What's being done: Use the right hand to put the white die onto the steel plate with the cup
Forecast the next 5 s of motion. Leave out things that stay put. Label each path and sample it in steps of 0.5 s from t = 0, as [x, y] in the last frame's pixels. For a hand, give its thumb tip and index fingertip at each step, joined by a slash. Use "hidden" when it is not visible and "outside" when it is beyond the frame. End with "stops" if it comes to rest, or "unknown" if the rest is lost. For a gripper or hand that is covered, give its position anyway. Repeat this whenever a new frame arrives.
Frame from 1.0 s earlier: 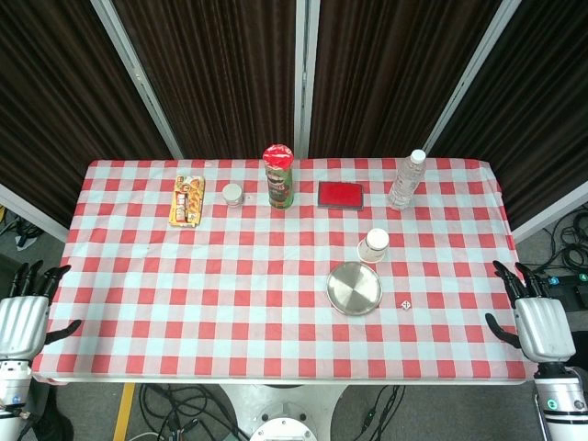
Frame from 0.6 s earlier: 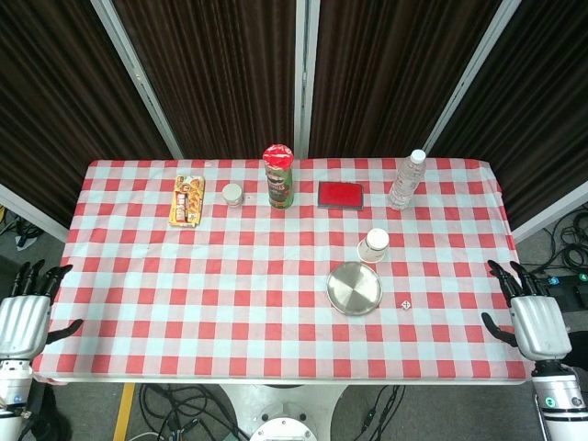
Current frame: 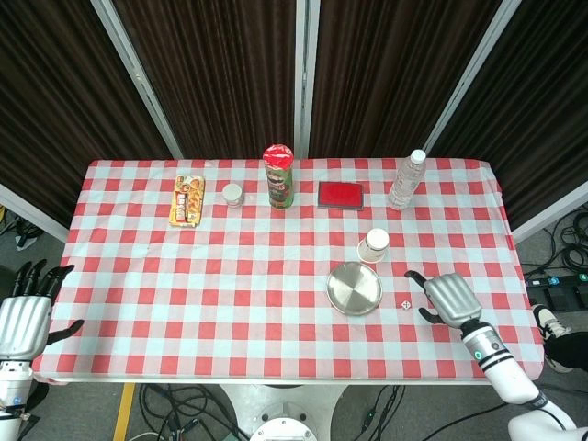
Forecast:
white die: [406, 305] [406, 305] [406, 305] [400, 300] [357, 289] [354, 289] [354, 289] [354, 289] [354, 289] hidden hidden
white paper cup: [373, 245] [373, 245] [373, 245] [373, 245] [373, 245] [373, 245] [373, 245] [373, 245] [371, 243] [360, 276] [356, 279]
right robot hand: [420, 310]/[405, 275] [411, 312]/[400, 293] [408, 309]/[402, 300] [401, 304]/[397, 296] [360, 292]/[355, 284] [376, 281]/[359, 237] [398, 261]/[397, 216] [377, 255]/[375, 217] [375, 251]/[373, 225] [367, 285]/[358, 259] [361, 289]/[351, 265]

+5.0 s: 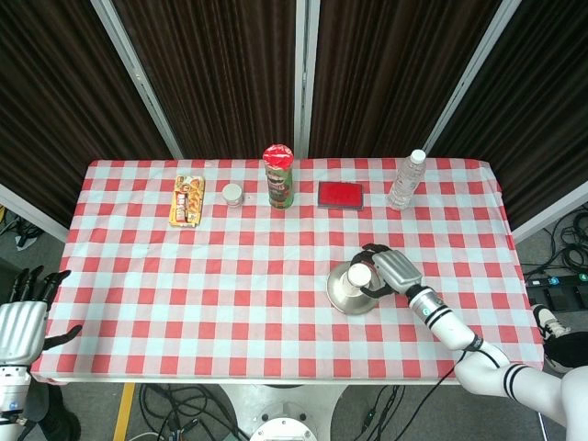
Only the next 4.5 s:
white paper cup: [356, 279] [353, 281] [354, 285] [351, 291] [351, 292] [349, 292] [351, 284] [351, 282] [356, 273] [369, 255]
right robot hand: [361, 289]/[351, 265] [359, 290]/[348, 266] [358, 294]/[346, 271] [356, 301]/[343, 277] [355, 302]/[342, 278] [355, 303]/[342, 279] [357, 294]/[345, 271] [358, 291]/[346, 267] [364, 282]/[353, 257] [376, 265]/[368, 230]

